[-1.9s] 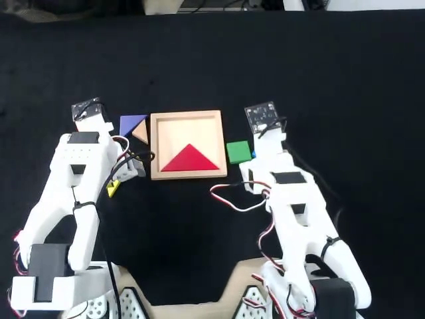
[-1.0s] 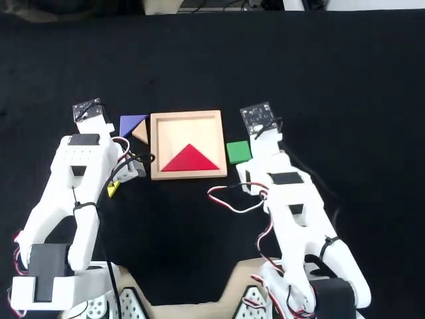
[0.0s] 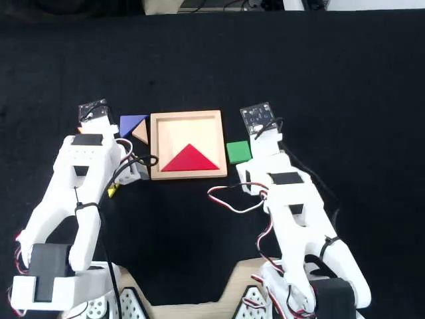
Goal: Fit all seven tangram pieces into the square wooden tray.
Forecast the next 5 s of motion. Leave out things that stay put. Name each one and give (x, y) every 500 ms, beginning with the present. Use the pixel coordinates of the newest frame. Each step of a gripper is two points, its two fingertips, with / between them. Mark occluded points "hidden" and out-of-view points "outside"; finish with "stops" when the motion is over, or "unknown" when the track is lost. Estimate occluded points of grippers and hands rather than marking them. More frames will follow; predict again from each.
left gripper: (111, 187)/(144, 177) (99, 186)/(140, 170) (97, 179)/(137, 165) (95, 177)/(135, 163) (96, 175)/(133, 163) (96, 174)/(130, 163) (99, 172)/(133, 162) (102, 169)/(138, 158) (101, 178)/(138, 162) (101, 181)/(135, 166) (101, 180)/(118, 173)

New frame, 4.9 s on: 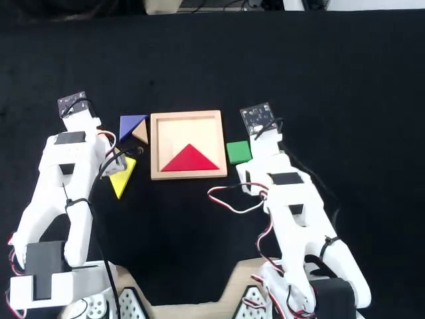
yellow triangle: (119, 169) (119, 169) (119, 169) (119, 169) (119, 169) (120, 169) (121, 168) (121, 166) (122, 164) stops
left gripper: (100, 179)/(120, 172) (102, 181)/(112, 177) (108, 181)/(121, 174) (107, 179)/(128, 167) (100, 176)/(133, 161) (103, 177)/(137, 163) (106, 176)/(141, 163) (107, 174)/(140, 160) (107, 171)/(139, 158) (108, 169)/(138, 157) (104, 168)/(134, 157)

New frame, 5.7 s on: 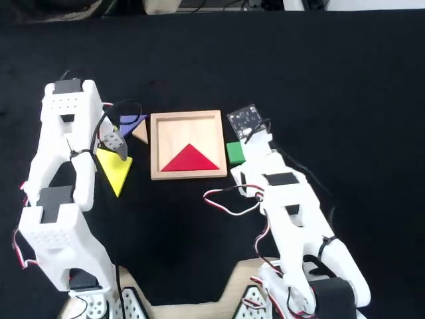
left gripper: (95, 170)/(126, 159) (97, 173)/(132, 156) (100, 175)/(138, 152) (99, 176)/(137, 151) (98, 176)/(135, 153) (100, 178)/(136, 157) (102, 178)/(134, 160) (102, 175)/(135, 160) (103, 171)/(138, 159) (105, 166)/(143, 158) (105, 166)/(145, 158)

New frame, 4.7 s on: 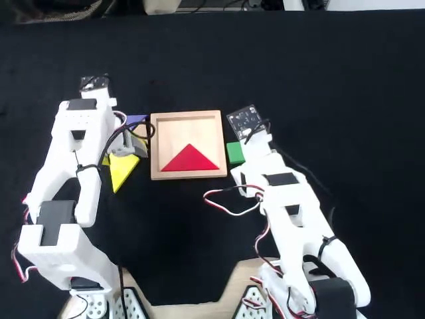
yellow triangle: (121, 163) (118, 164) (118, 165) (118, 165) (117, 165) (119, 161) (135, 145) (155, 137) (160, 141) (160, 144) (159, 145)
left gripper: (106, 164)/(145, 158) (105, 167)/(143, 159) (106, 170)/(143, 163) (108, 168)/(133, 165) (109, 164)/(128, 162) (113, 156)/(126, 155) (130, 140)/(141, 140) (151, 132)/(161, 133) (155, 136)/(165, 136) (155, 139)/(167, 140) (155, 142)/(169, 143)

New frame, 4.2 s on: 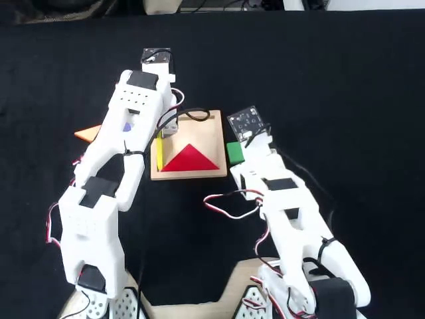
yellow triangle: (160, 144) (160, 145) (159, 146) (159, 146) (164, 146) (168, 147) (167, 149) (165, 151) (164, 153) stops
square wooden tray: (188, 145) (187, 146) (187, 146) (187, 147) (187, 147) (186, 148) (186, 150) (185, 151) (184, 153) stops
red triangle: (190, 161) (190, 162) (189, 162) (189, 163) (189, 163) (189, 164) (188, 166) (187, 167) (186, 169) stops
left gripper: (155, 138)/(165, 138) (155, 140)/(168, 141) (154, 142)/(170, 144) (154, 141)/(172, 143) (161, 136)/(181, 138) (174, 137)/(194, 139) (176, 143)/(196, 145) (177, 145)/(196, 147) (177, 146)/(196, 150) (179, 146)/(197, 150) (180, 148)/(199, 153)

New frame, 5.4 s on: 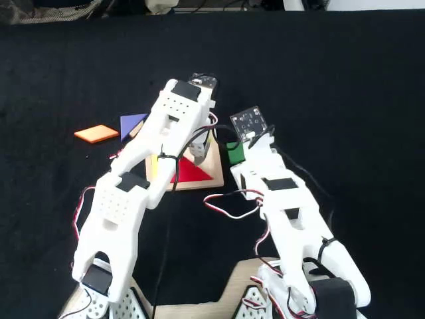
orange parallelogram: (96, 134) (96, 134) (96, 134) (96, 134) (96, 134) (96, 134) hidden hidden hidden hidden (115, 138)
left gripper: (180, 158)/(198, 164) (141, 112)/(164, 116) (68, 166)/(94, 164) (53, 179)/(75, 170) (45, 188)/(66, 176) (42, 195)/(62, 183) (29, 207)/(46, 196) (15, 220)/(31, 208) (12, 224)/(27, 212) (15, 222)/(31, 210) (17, 221)/(33, 207)
right gripper: (266, 190)/(257, 193) (277, 188)/(268, 190) (288, 187)/(279, 187) (269, 180)/(260, 182) (236, 167)/(227, 172) (191, 153)/(184, 161) (164, 151)/(155, 161) (136, 148)/(127, 161) (128, 146)/(120, 162) (132, 144)/(126, 164) (135, 148)/(129, 174)

